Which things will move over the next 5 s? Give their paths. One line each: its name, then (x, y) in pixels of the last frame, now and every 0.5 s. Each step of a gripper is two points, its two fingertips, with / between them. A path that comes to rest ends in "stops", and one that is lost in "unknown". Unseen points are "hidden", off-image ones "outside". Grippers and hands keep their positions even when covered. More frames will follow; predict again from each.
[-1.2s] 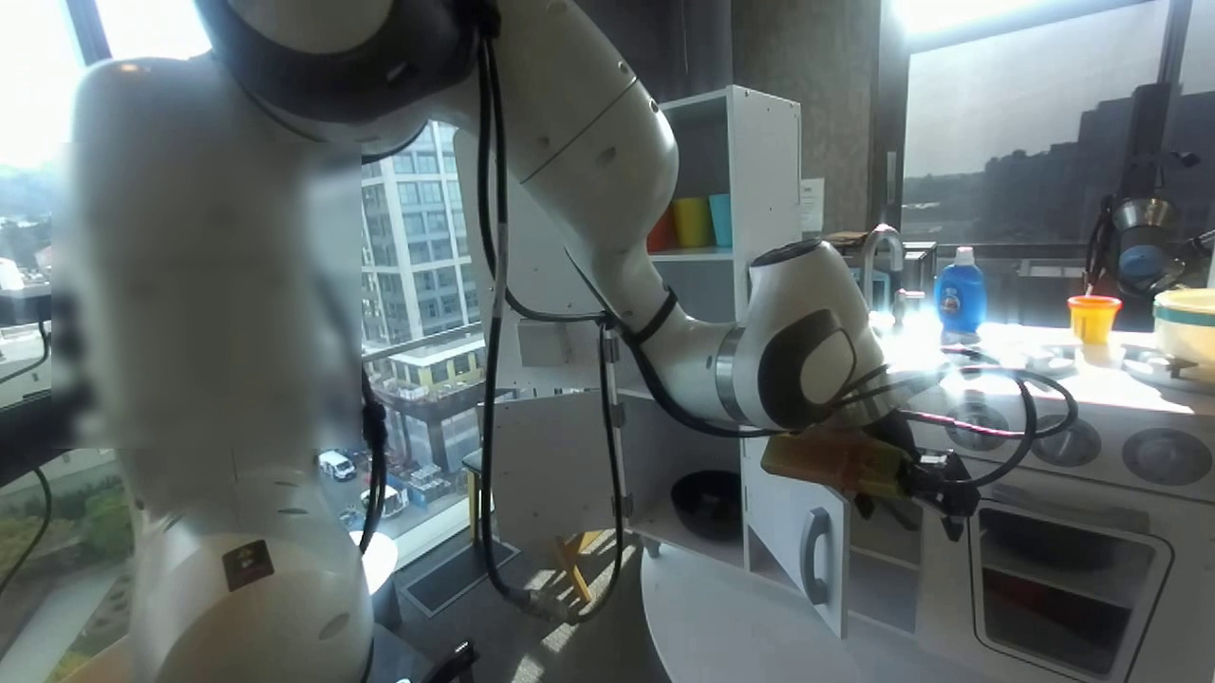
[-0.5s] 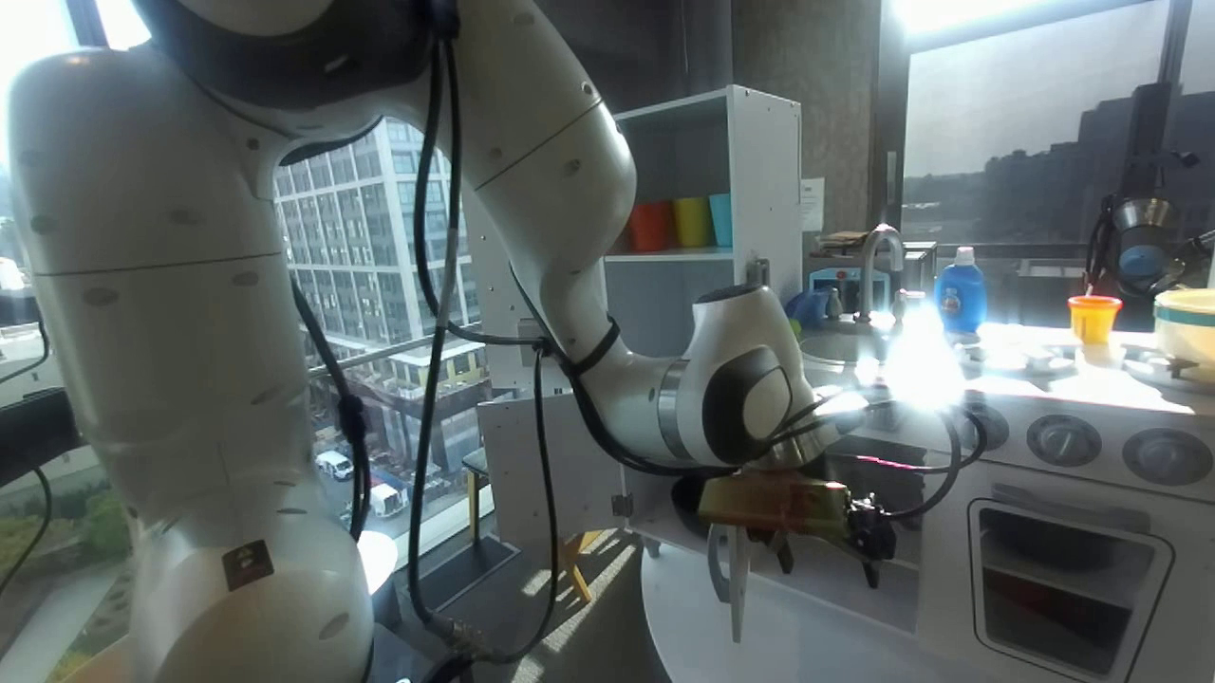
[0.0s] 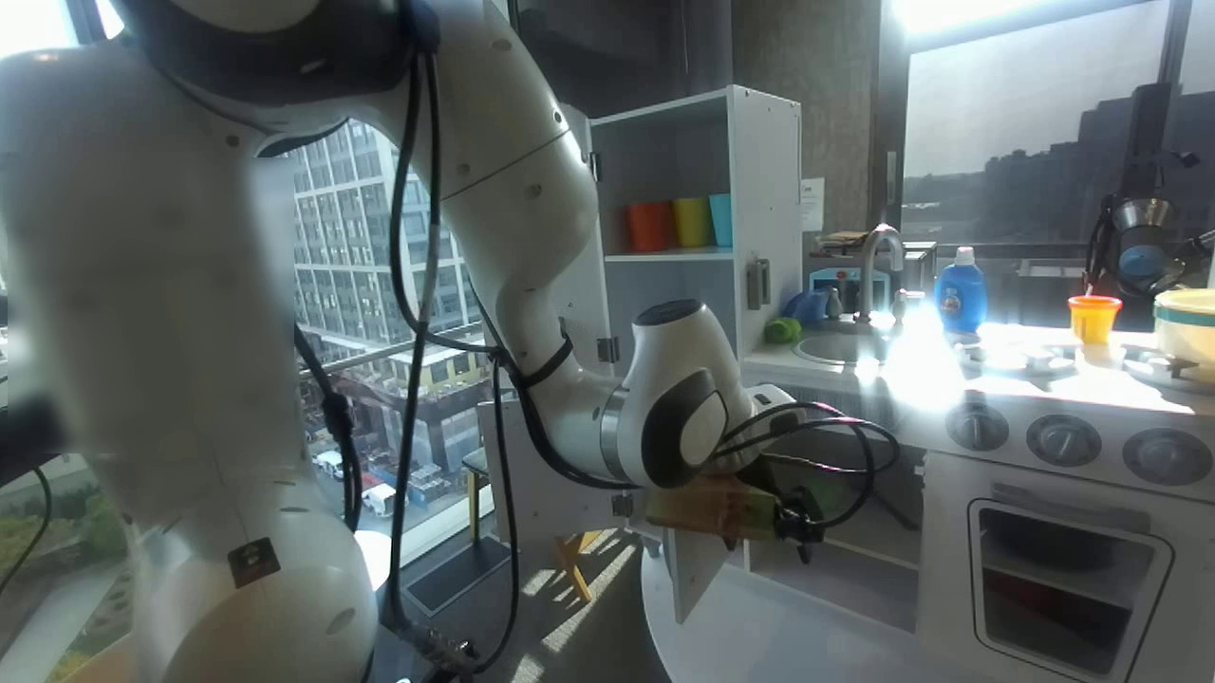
white cabinet door with gray handle: (706, 520) (676, 493) (670, 477) stops
gripper: (804, 556)/(735, 546) (751, 508)/(692, 498) (829, 514)/(762, 504) (908, 488)/(830, 505) (985, 457)/(911, 496) (1031, 483)/(960, 528) (1046, 491)/(976, 537) (1055, 491)/(986, 540) (1055, 487)/(992, 539) (1055, 501)/(993, 552) (1063, 505)/(1001, 558)

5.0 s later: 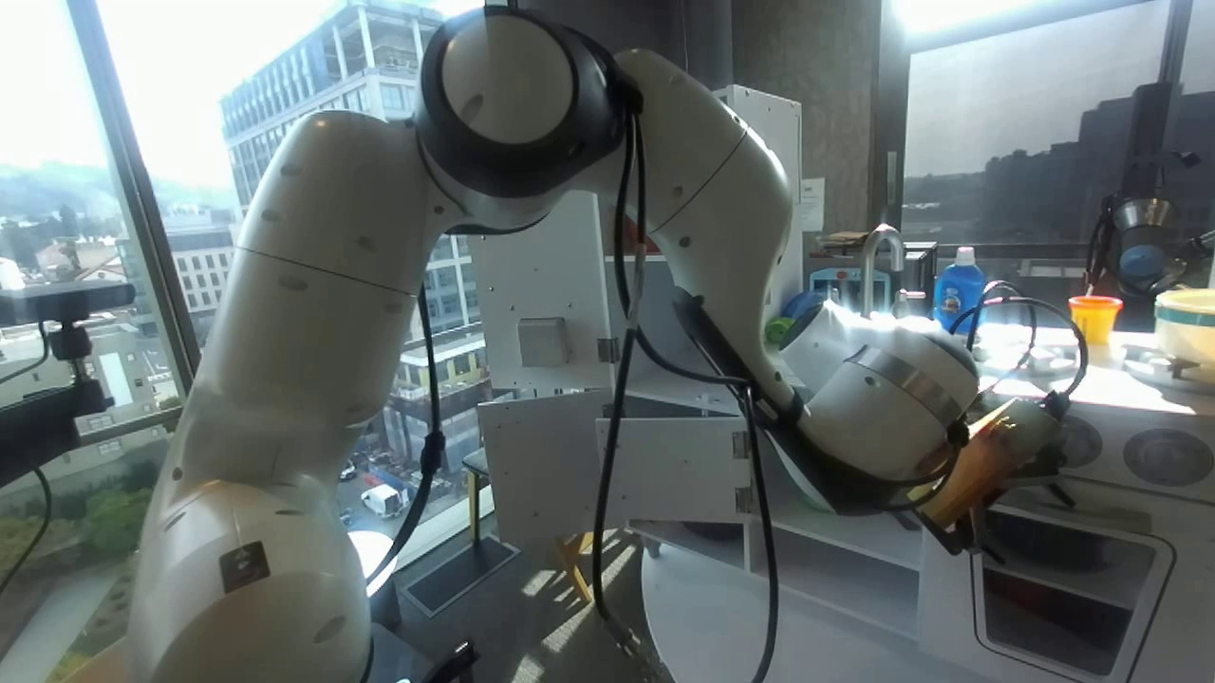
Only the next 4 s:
toy oven door with window: (1063, 590) (1075, 617) (1076, 620) (1076, 620) (1076, 620) (1076, 620) (1076, 620) (1086, 627) (1109, 643)
gripper: (1063, 505)/(1001, 558) (1115, 533)/(1044, 589) (1205, 455)/(1135, 530) (1091, 458)/(1010, 512) (966, 387)/(895, 437) (902, 404)/(838, 446) (913, 460)/(847, 491) (982, 498)/(906, 522) (1075, 548)/(978, 562)

